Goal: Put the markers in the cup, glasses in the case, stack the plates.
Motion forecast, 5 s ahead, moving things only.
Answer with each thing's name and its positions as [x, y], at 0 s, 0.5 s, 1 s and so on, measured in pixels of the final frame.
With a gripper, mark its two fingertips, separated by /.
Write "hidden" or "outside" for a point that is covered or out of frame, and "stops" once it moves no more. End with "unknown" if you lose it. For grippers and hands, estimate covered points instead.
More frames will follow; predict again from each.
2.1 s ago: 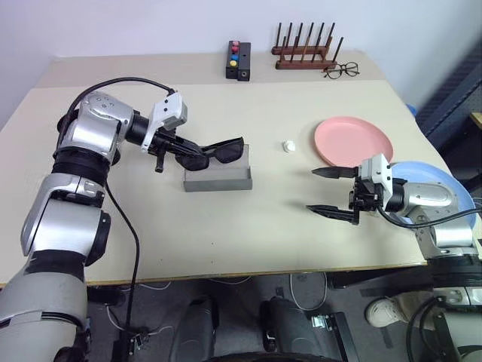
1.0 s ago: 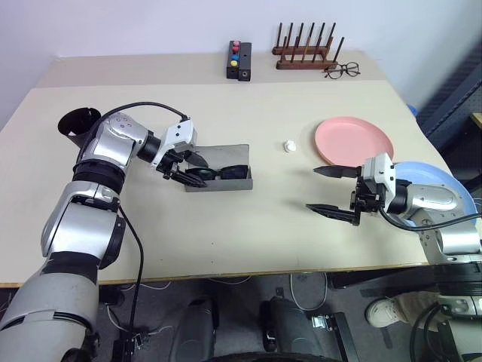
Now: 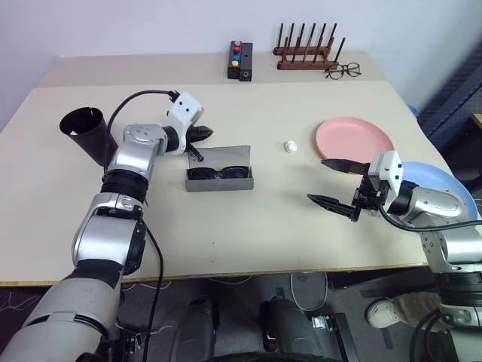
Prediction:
gray glasses case: [218, 168] [217, 173] [218, 179] [221, 188] stops
blue plate: [429, 198] [429, 198] [429, 198] [429, 198] [429, 198] [429, 199] [429, 198] [426, 188] [423, 178] [419, 147] [362, 130]
pink plate: [354, 145] [354, 145] [354, 145] [354, 145] [354, 145] [354, 145] [353, 144] [345, 141] [338, 139] stops
left gripper: [213, 131]/[211, 134] [215, 148]/[213, 150] [217, 158]/[214, 161] [227, 158]/[227, 165] [257, 147]/[270, 172] [283, 154]/[298, 187] [289, 150]/[304, 186] [290, 150]/[305, 186] [291, 151]/[306, 186] [289, 149]/[304, 184] [278, 143]/[297, 175]
right gripper: [320, 161]/[307, 195] [328, 172]/[315, 206] [336, 182]/[323, 215] [347, 174]/[330, 205] [381, 161]/[353, 183] [394, 178]/[365, 194] [393, 183]/[367, 196] [391, 183]/[375, 191] [389, 183]/[383, 186] [385, 159]/[381, 162] [338, 148]/[335, 152]

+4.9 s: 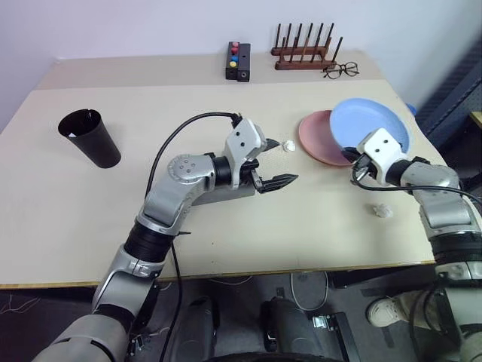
blue plate: [370, 130] [333, 131] [338, 136] stops
crumpled white paper ball: [382, 210] [382, 210] [382, 210] [382, 210] [382, 210] [382, 210] [380, 210] [354, 171] [331, 134] [336, 134] [340, 134]
left gripper: [281, 143]/[299, 176] [269, 143]/[290, 173] [266, 147]/[288, 177] [272, 165]/[286, 199] [282, 183]/[288, 222] [282, 181]/[288, 220] [279, 179]/[285, 216] [272, 169]/[283, 205] [264, 157]/[278, 192] [242, 151]/[261, 179] [227, 144]/[248, 171]
right gripper: [344, 148]/[340, 152] [316, 149]/[312, 155] [319, 141]/[305, 167] [353, 159]/[336, 184] [389, 184]/[372, 209] [386, 198]/[373, 219] [376, 204]/[374, 208] [365, 159]/[354, 170] [353, 116]/[332, 134] [316, 127]/[298, 148] [286, 137]/[270, 161]

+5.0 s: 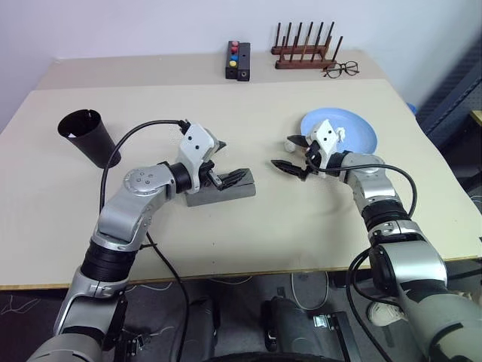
small crumpled white paper ball: [289, 146] [289, 146] [289, 146] [288, 146] [288, 146] [288, 146] [288, 146] [288, 146] [288, 145] [285, 144] [313, 118]
right gripper: [286, 137]/[270, 161] [288, 136]/[270, 157] [289, 136]/[272, 154] [286, 142]/[282, 147] [288, 136]/[285, 140] [289, 130]/[287, 134] [293, 125]/[275, 147] [288, 140]/[270, 164] [289, 143]/[279, 157] [291, 145]/[288, 149] [318, 120]/[316, 124]

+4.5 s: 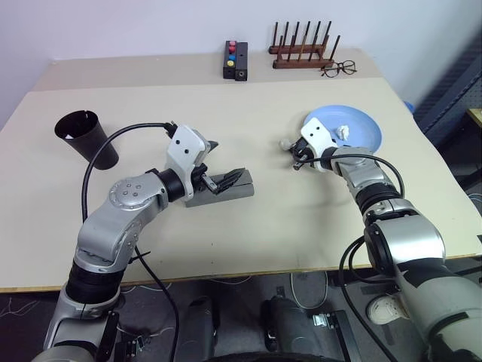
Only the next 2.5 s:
small crumpled white paper ball: [285, 144] [313, 118] [341, 93] [324, 136] [320, 143] [322, 143]
left gripper: [218, 143]/[245, 168] [220, 143]/[246, 169] [221, 143]/[246, 170] [223, 145]/[247, 172] [210, 137]/[239, 160] [152, 190]/[176, 214]
right gripper: [291, 145]/[288, 149] [318, 120]/[316, 124] [346, 95]/[343, 100] [342, 121]/[331, 132] [347, 107]/[322, 129] [361, 166]/[349, 193]

